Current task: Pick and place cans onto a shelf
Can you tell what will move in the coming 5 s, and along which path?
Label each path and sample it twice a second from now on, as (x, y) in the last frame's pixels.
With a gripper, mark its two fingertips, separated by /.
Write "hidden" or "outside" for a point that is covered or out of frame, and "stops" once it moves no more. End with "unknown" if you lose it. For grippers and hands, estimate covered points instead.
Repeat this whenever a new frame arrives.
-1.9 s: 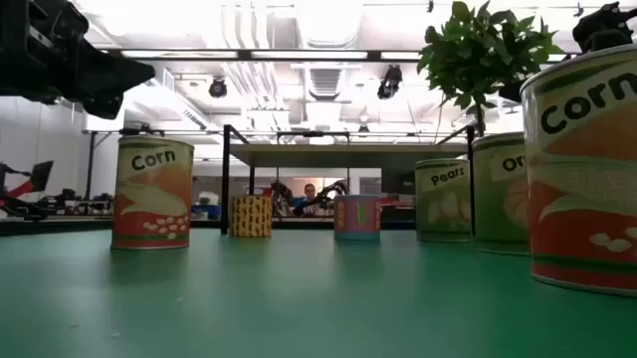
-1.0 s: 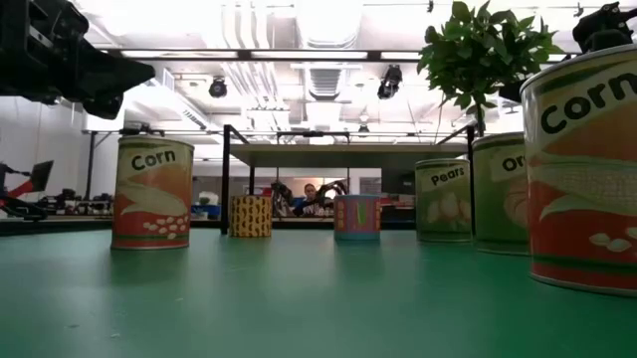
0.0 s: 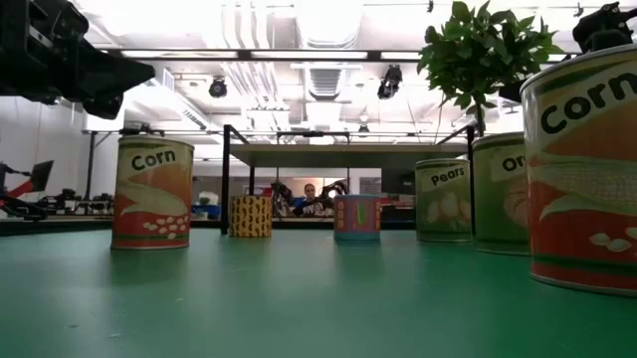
robot's left gripper: (153, 72)/(153, 72) (153, 72)/(153, 72) (153, 72)/(153, 72) (153, 72)/(153, 72) (152, 46)/(152, 46) (145, 10)/(145, 10) outside outside outside outside outside
robot's right gripper: (498, 107)/(498, 107) (498, 107)/(498, 107) (498, 107)/(498, 107) (498, 107)/(498, 107) (498, 106)/(497, 107) (498, 77)/(497, 78) (490, 37)/(490, 38) (439, 24)/(439, 24) (386, 58)/(387, 59) (360, 127)/(360, 127) (351, 175)/(352, 175)

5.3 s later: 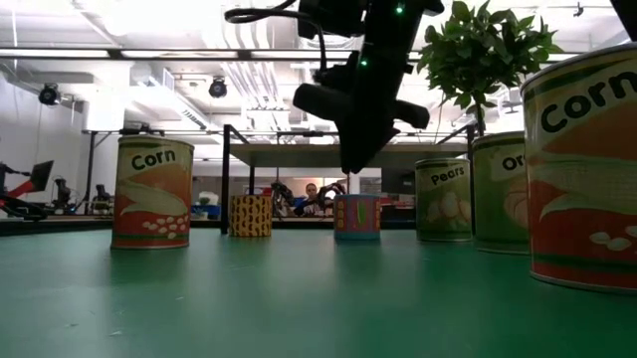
small pink and blue can: (357, 218) (357, 218) (359, 214) (353, 215) (347, 217) (337, 207) (309, 150) (295, 91) (318, 123) (322, 129) (322, 129)
robot's right gripper: (348, 174)/(354, 173) (334, 176)/(372, 175) (333, 205)/(375, 199) (332, 199)/(375, 195) (326, 205)/(369, 202) (326, 207)/(359, 206) (294, 123)/(327, 135) (284, 74)/(310, 84) (311, 119)/(333, 120) (306, 112)/(332, 113) (314, 89)/(320, 90)

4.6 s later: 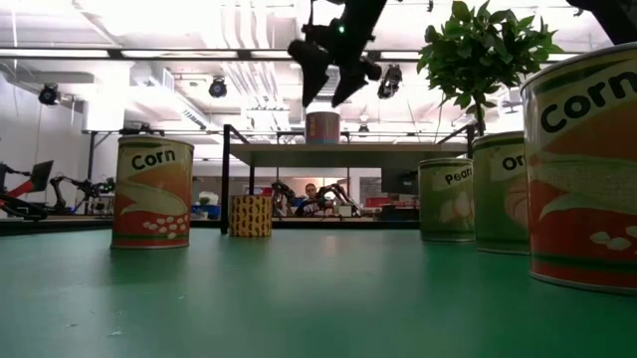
small pink and blue can: (322, 129) (322, 129) (321, 130) (322, 135) (330, 139) (342, 140) (354, 141) stops
robot's left gripper: outside outside outside outside outside outside outside outside outside outside (230, 107)/(230, 107)
robot's right gripper: (306, 103)/(330, 105) (320, 97)/(321, 97) (320, 119)/(320, 119) (317, 126)/(317, 126) (328, 134)/(328, 134) (342, 138)/(342, 138) (354, 136)/(354, 136) (353, 75)/(353, 75) (380, 37)/(380, 37) (416, 58)/(416, 58) (423, 21)/(423, 21)

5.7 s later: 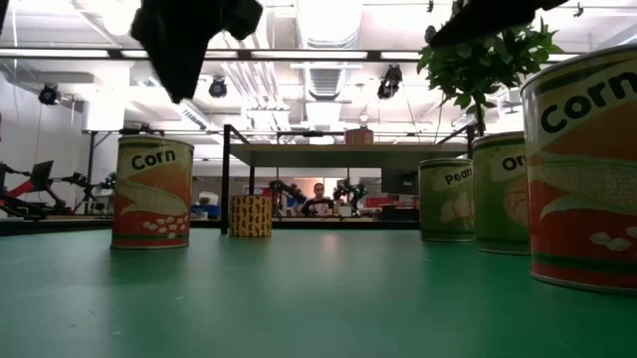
corn can: (152, 193) (152, 193) (152, 193) (153, 192) (239, 71) (296, 63) (291, 112) (294, 122) stops
robot's left gripper: (174, 105)/(184, 99) (157, 117)/(188, 111) (143, 146)/(171, 149) (150, 162)/(171, 166) (230, 62)/(249, 41) (283, 57)/(298, 41) (284, 111)/(298, 106) (287, 114)/(301, 111) (290, 100)/(304, 95) (344, 25)/(359, 16) (358, 22)/(367, 22)
robot's right gripper: (433, 45)/(433, 45) (435, 47)/(435, 47) (435, 46)/(435, 46) (435, 46)/(435, 46) (438, 52)/(438, 52) (440, 54)/(440, 54) (444, 66)/(444, 66) (448, 76)/(448, 76) (449, 78)/(449, 78) (450, 83)/(450, 83) (449, 90)/(449, 90)

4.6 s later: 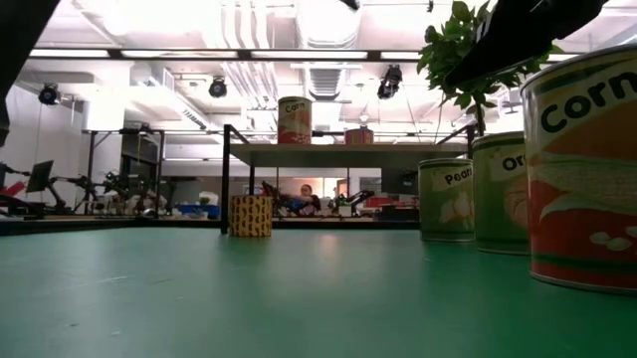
robot's left gripper: (354, 7)/outside (347, 28)/(357, 29) outside outside outside outside outside outside (268, 54)/(268, 54) (293, 116)/(293, 116) (299, 121)/(299, 121)
robot's right gripper: (448, 83)/(448, 83) (449, 90)/(449, 90) (414, 80)/(414, 80) (351, 69)/(351, 69) (325, 93)/(325, 93) (298, 80)/(298, 80) (298, 99)/(298, 99) (303, 77)/(303, 77) (344, 5)/(344, 5) (378, 10)/(378, 10) (382, 19)/(382, 19)

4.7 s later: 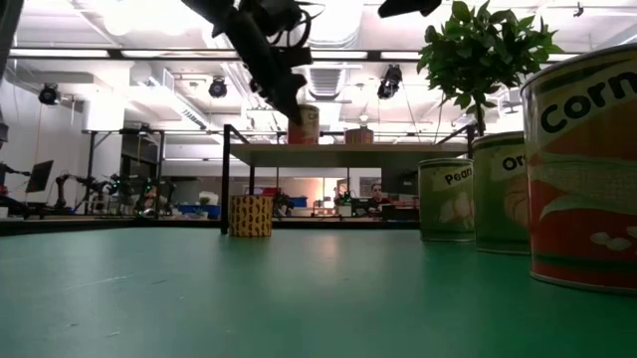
corn can: (304, 128) (305, 129) (305, 129) (305, 129) (313, 127) (314, 127) (314, 129) (318, 130) (323, 130) stops
robot's left gripper: (299, 122)/(299, 122) (299, 95)/(299, 95) (280, 115)/(280, 115) (292, 120)/(292, 120) (295, 95)/(295, 95) (306, 107)/(306, 107) (301, 118)/(301, 118) (291, 120)/(291, 120) (297, 129)/(297, 129) (318, 78)/(318, 78) (324, 45)/(324, 45)
robot's right gripper: (379, 13)/(379, 13) (385, 25)/(385, 25) (388, 38)/(388, 38) (388, 38)/(388, 38) (389, 39)/(389, 39) (392, 42)/(392, 42) (393, 43)/(393, 43) (396, 47)/(396, 47) (397, 48)/(397, 48) (397, 49)/(397, 49) (398, 74)/(398, 74)

